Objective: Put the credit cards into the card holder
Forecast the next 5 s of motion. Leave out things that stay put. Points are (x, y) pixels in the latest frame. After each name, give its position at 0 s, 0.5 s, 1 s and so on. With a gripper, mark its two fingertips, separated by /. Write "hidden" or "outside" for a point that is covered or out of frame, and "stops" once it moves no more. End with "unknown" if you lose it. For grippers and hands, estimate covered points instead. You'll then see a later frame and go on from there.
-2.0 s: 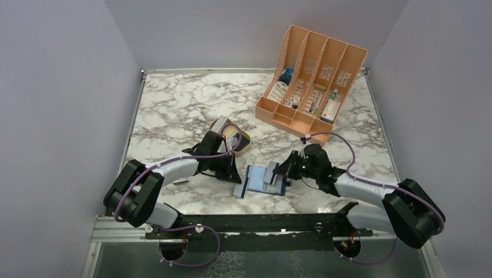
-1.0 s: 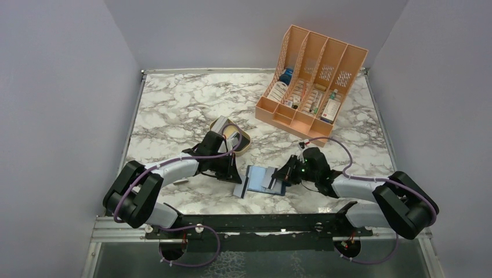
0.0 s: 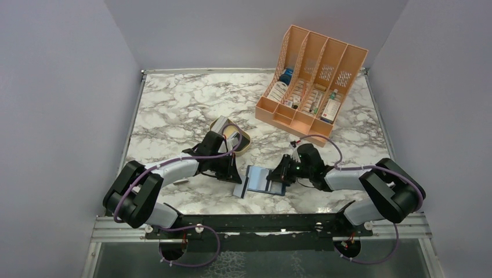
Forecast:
robot's right gripper: (267, 178)/(268, 178) (269, 175)/(277, 178) (266, 179)/(273, 182) (262, 177)/(270, 180) (263, 178)/(271, 180) (264, 183)/(271, 181) (262, 189)/(270, 183) (257, 191)/(266, 183) (260, 189)/(269, 182) (262, 181)/(272, 178) (261, 174)/(269, 173)

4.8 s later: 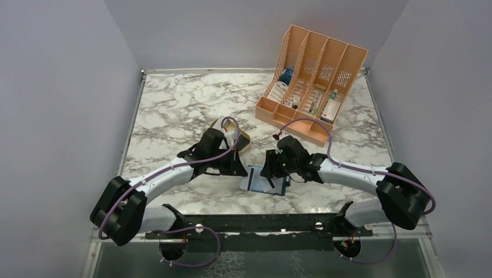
grey card with black stripe: (247, 178) (246, 183) (246, 186) (247, 185) (248, 184) (248, 185) (247, 188) (244, 187) stops
robot's left gripper: (247, 174)/(247, 174) (246, 180)/(246, 180) (246, 181)/(246, 181) (245, 182)/(245, 182) (249, 177)/(249, 177) (248, 182)/(248, 182) (247, 184)/(247, 184) (246, 184)/(246, 184) (241, 181)/(241, 181) stops
robot's right gripper: (261, 174)/(269, 173) (261, 176)/(269, 175) (260, 175)/(270, 174) (263, 175)/(272, 174) (261, 175)/(270, 175) (259, 176)/(268, 176) (263, 178)/(266, 179) (265, 179)/(266, 179) (268, 181)/(268, 181) (270, 178)/(270, 178) (271, 178)/(271, 178)

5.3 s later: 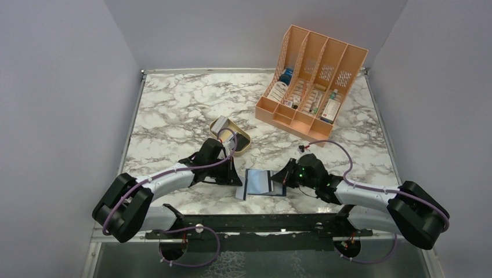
robot's right gripper: (272, 177)/(272, 177) (272, 177)/(272, 178) (271, 177)/(272, 178) (271, 180)/(272, 180) (264, 178)/(269, 181) (259, 177)/(265, 178) (261, 177)/(267, 178) stops

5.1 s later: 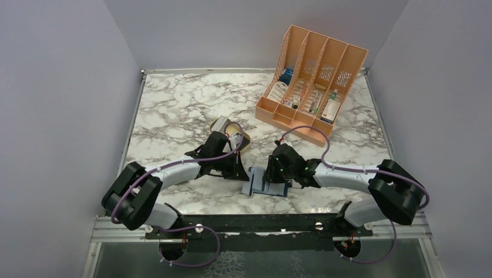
grey card with black stripe: (248, 184) (252, 181) (255, 182) (256, 182) (259, 182) (262, 182) stops
robot's left gripper: (249, 179)/(249, 179) (253, 176)/(253, 176) (256, 176)/(256, 176) (256, 177)/(256, 177) (259, 177)/(259, 177) (267, 176)/(267, 176) stops
robot's right gripper: (263, 178)/(267, 178) (265, 171)/(271, 171) (264, 172)/(271, 172) (265, 174)/(271, 174) (272, 174)/(278, 174) (276, 175)/(281, 175) (278, 178)/(282, 178) (280, 181)/(283, 181) stops

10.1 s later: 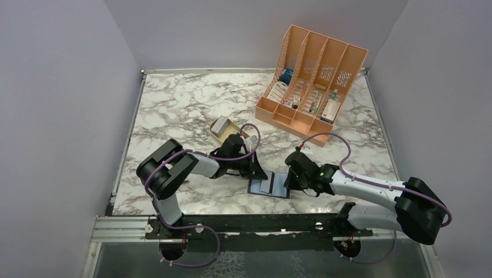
robot's left gripper: (267, 177)/(267, 177) (268, 178)/(268, 178) (266, 179)/(271, 178) (261, 177)/(267, 176) (263, 178)/(267, 177) (268, 182)/(271, 182) (267, 180)/(274, 179) (264, 177)/(264, 177) (264, 178)/(264, 178) (267, 178)/(267, 178) (258, 160)/(262, 161)

